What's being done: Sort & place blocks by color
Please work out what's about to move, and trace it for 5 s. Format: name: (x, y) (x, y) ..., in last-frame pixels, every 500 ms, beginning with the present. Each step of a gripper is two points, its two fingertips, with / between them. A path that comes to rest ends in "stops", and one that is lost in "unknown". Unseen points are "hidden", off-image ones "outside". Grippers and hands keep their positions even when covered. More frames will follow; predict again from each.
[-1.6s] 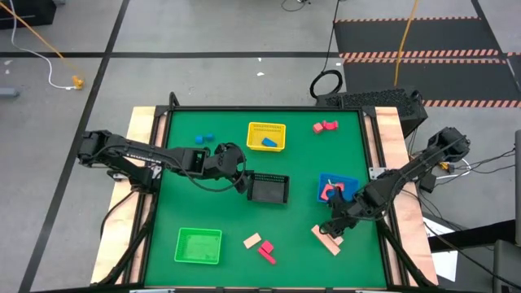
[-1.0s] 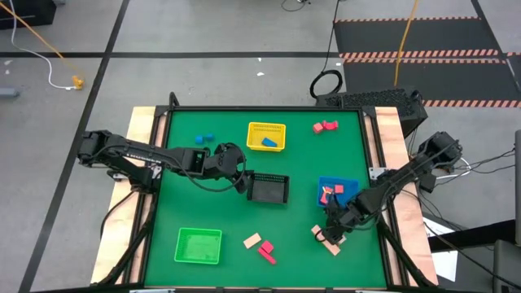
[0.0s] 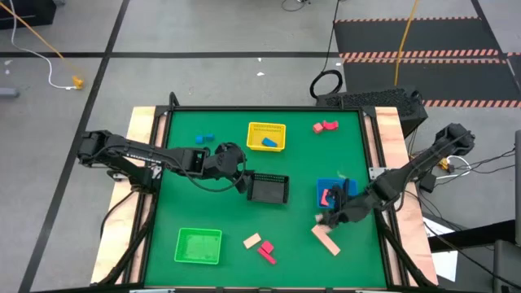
short wooden block: (323, 222) (309, 201) (295, 180) (283, 161) (284, 153) (281, 153) (273, 157) (271, 166) (252, 200) (212, 241) (208, 244)
robot's left gripper: (248, 160)/(255, 170) (267, 161)/(271, 173) (269, 163)/(272, 176) (270, 150)/(274, 165) (275, 145)/(278, 159) (277, 148)/(279, 163) (278, 153)/(279, 164) (278, 163)/(279, 169) (250, 208)/(251, 212) (200, 249)/(201, 255) (199, 245)/(201, 252)
robot's right gripper: (319, 222)/(322, 221) (294, 180)/(296, 177) (284, 163)/(285, 158) (281, 165)/(281, 159) (282, 157)/(282, 150) (278, 157)/(278, 150) (272, 161)/(271, 154) (278, 175)/(274, 165) (298, 191)/(296, 184) (312, 233)/(314, 229) (321, 237)/(326, 232)

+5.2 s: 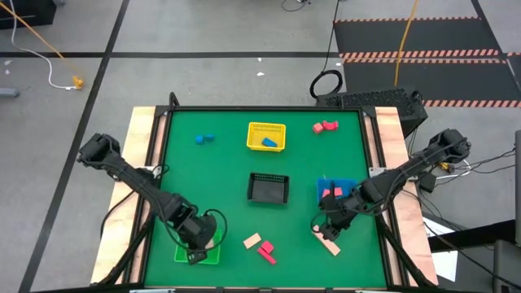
long wooden plank: (326, 240) (326, 240) (326, 240) (325, 241) (325, 242) (324, 242) (321, 243) (311, 238) (306, 235) stops
robot's left gripper: (198, 245)/(201, 253) (200, 244)/(203, 251) (202, 240)/(204, 247) (205, 234)/(207, 241) (208, 230)/(210, 237) (210, 227)/(212, 234) (215, 220)/(217, 227) (225, 207)/(227, 214) (244, 205)/(245, 211) stops
robot's right gripper: (324, 239)/(330, 233) (325, 241)/(331, 235) (323, 238)/(332, 233) (324, 244)/(334, 237) (320, 250)/(330, 245) (319, 244)/(328, 239) (320, 244)/(323, 241) (314, 243)/(317, 240) (307, 230)/(308, 229) (297, 237)/(299, 228) (293, 231)/(295, 220)

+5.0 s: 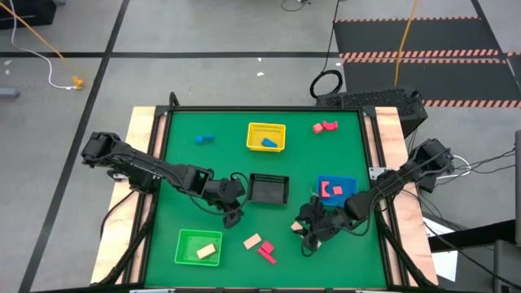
long wooden plank: (306, 235) (306, 235) (306, 234) (306, 232) (300, 223) (290, 205) (286, 198) (285, 193) (284, 191) (283, 190) (259, 204)
robot's left gripper: (242, 208)/(244, 214) (249, 209)/(251, 215) (249, 214)/(251, 220) (249, 214)/(251, 221) (259, 216)/(261, 222) (268, 203)/(270, 207) (271, 190)/(274, 193) (271, 186)/(274, 189) (272, 183)/(274, 186) (272, 182)/(274, 183) (267, 183)/(268, 184)
robot's right gripper: (293, 231)/(295, 220) (297, 235)/(301, 224) (299, 237)/(302, 226) (299, 229)/(300, 223) (291, 228)/(292, 221) (280, 203)/(282, 196) (279, 198)/(281, 191) (277, 194)/(279, 187) (275, 191)/(277, 184) (274, 192)/(277, 182) (278, 194)/(280, 184)

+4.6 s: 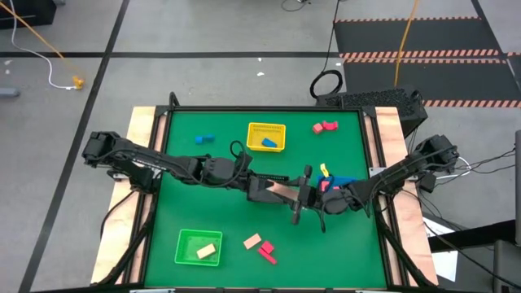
long wooden plank: (283, 190) (254, 207) (224, 224) (202, 234) (192, 232) (198, 236) (203, 238) stops
robot's left gripper: (272, 182)/(273, 183) (264, 183)/(266, 184) (242, 214)/(243, 215) (187, 222)/(190, 224) (185, 222)/(188, 224) (197, 230)/(201, 233) (200, 229)/(204, 233) (217, 187)/(221, 191) (206, 137)/(211, 139) (200, 132)/(205, 134) (197, 135)/(202, 137)
robot's right gripper: (274, 191)/(277, 181) (281, 196)/(284, 186) (297, 207)/(299, 199) (299, 208)/(302, 201) (299, 208)/(302, 200) (299, 208)/(301, 200) (298, 205)/(301, 198) (297, 177)/(301, 171) (299, 155)/(303, 150) (305, 133)/(310, 129) (313, 120)/(319, 115)

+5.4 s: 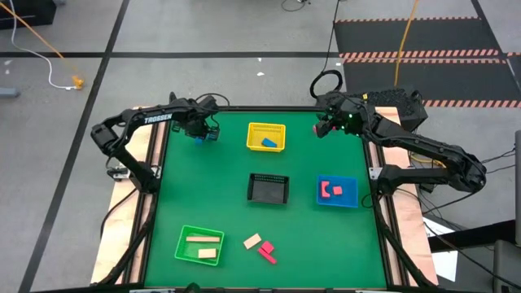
blue cube block: (199, 140) (199, 140) (199, 140) (199, 140) (199, 140) hidden hidden hidden hidden (256, 127) (258, 134)
small blue block: (209, 138) hidden hidden hidden hidden hidden hidden hidden (221, 137) (221, 137) hidden
robot's left gripper: (198, 135)/(201, 136) (193, 135)/(204, 137) (193, 134)/(204, 136) (197, 138)/(206, 139) (199, 135)/(208, 136) (197, 134)/(206, 135) (196, 138)/(205, 139) (202, 140)/(208, 140) (221, 126)/(227, 126) (248, 119)/(252, 120) (257, 129)/(261, 130)

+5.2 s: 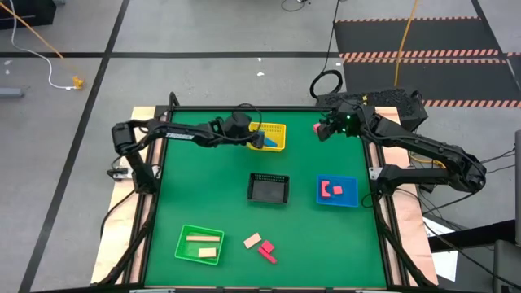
robot's left gripper: (258, 135)/(263, 137) (257, 135)/(265, 137) (265, 128)/(270, 129) (271, 125)/(275, 126) (269, 117)/(272, 119) (266, 117)/(269, 119) (266, 118)/(269, 120) (264, 121)/(267, 124) (261, 121)/(265, 123) stops
robot's right gripper: (319, 119)/(326, 115) (325, 120)/(332, 116) (337, 119)/(344, 118) (329, 120)/(335, 115) (326, 103)/(333, 99) (324, 120)/(331, 110) (322, 127)/(327, 118) (321, 120)/(328, 111) (330, 116)/(341, 117) (331, 123)/(342, 125) (332, 123)/(340, 125)

